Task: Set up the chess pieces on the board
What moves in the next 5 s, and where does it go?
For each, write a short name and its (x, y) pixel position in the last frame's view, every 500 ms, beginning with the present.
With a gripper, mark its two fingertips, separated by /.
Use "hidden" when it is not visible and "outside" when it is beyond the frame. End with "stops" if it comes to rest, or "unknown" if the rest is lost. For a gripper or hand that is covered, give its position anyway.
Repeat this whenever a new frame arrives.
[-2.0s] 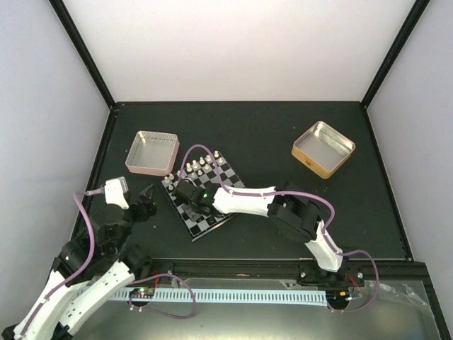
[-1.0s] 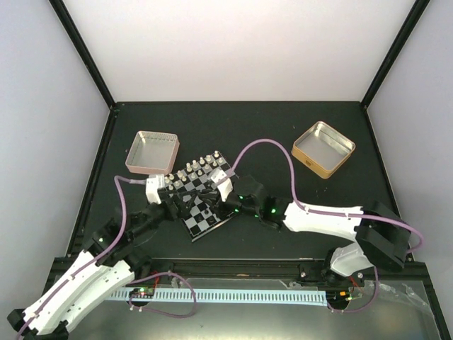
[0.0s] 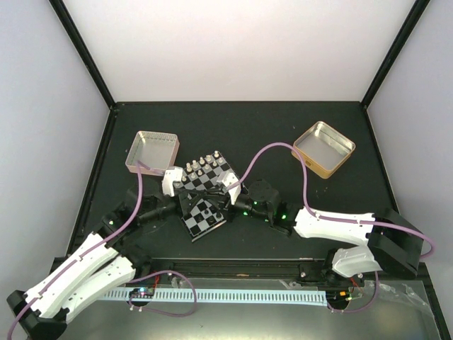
black chess piece: (198, 193) (195, 194) (197, 214) (202, 223) stops
left gripper: (198, 191)/(200, 195) (195, 191)/(196, 195) (197, 211)/(197, 217) (202, 219)/(201, 225) (204, 221)/(202, 228) (204, 222)/(202, 228) (203, 220)/(201, 228) (194, 210)/(193, 221) (191, 206)/(190, 217) (193, 206)/(191, 216) (195, 207)/(193, 214)
right gripper: (202, 190)/(202, 198) (214, 193)/(213, 199) (229, 184)/(230, 193) (233, 184)/(233, 193) (234, 184)/(235, 193) (235, 184)/(236, 193) (234, 184)/(235, 193) (226, 188)/(228, 198) (221, 192)/(225, 202) (220, 195)/(223, 205) (219, 195)/(223, 205)

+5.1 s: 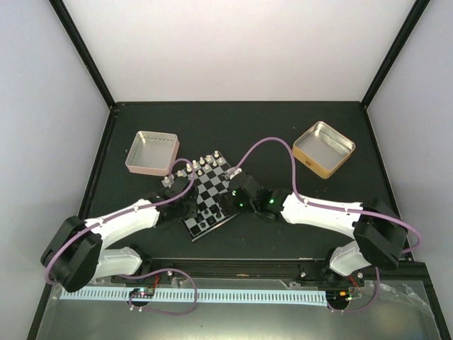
black chess piece: (194, 210) (194, 209) (199, 198) (207, 193) (208, 193) (209, 190) (209, 187) (196, 219) hidden hidden hidden
left gripper: (195, 207)/(194, 213) (195, 206)/(193, 212) (199, 195)/(199, 201) (207, 191)/(208, 195) (204, 192)/(206, 196) (191, 188)/(195, 193) (178, 184)/(184, 189) (164, 180)/(168, 185) stops
right gripper: (219, 195)/(223, 205) (219, 194)/(223, 204) (218, 186)/(222, 196) (213, 187)/(216, 194) (208, 190)/(209, 195) (208, 187)/(209, 192) (209, 184)/(209, 189) (194, 217)/(197, 223) (193, 226)/(197, 231) stops

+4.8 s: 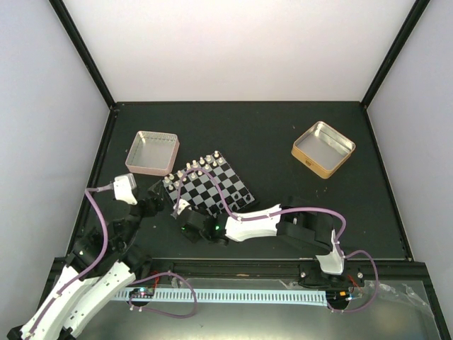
black chess piece: hidden hidden hidden hidden (189, 208) (189, 208) (192, 194) (194, 189) (195, 189) (195, 188) (198, 199)
left gripper: (161, 180)/(164, 186) (161, 180)/(164, 186) (157, 181)/(160, 186) (154, 181)/(156, 186) (154, 181)/(156, 186) (155, 181)/(158, 186) (173, 190)/(179, 195) (189, 187)/(196, 192) (195, 186)/(198, 190) (196, 186)/(198, 190) (198, 196)/(199, 201)
right gripper: (193, 227)/(197, 234) (191, 222)/(196, 231) (189, 214)/(194, 223) (188, 207)/(192, 216) (188, 206)/(191, 212) (188, 205)/(190, 211) (191, 191)/(193, 197) (194, 187)/(195, 192) (195, 186)/(196, 191) (199, 186)/(199, 194) (215, 186)/(215, 194)

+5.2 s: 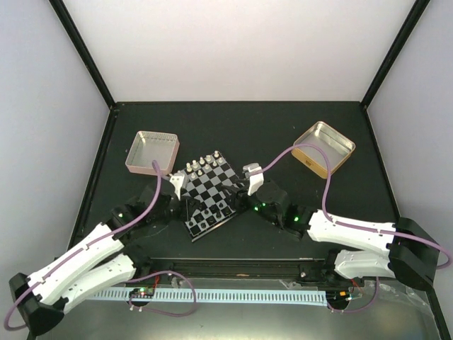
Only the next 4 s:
black chess piece: (199, 205) (198, 213) (198, 217) stops
left gripper: (199, 202)/(200, 207) (198, 211)/(198, 216) (198, 215)/(198, 221) (198, 214)/(197, 222) (196, 213)/(195, 223) (187, 206)/(188, 214) (161, 187)/(164, 191) (144, 182)/(147, 187) (141, 181)/(144, 186)
right gripper: (223, 186)/(224, 194) (223, 185)/(225, 193) (224, 184)/(226, 193) (224, 184)/(226, 193) (225, 185)/(227, 193) (239, 184)/(241, 192) (287, 178)/(287, 186) (321, 174)/(317, 181) (323, 174)/(320, 181)

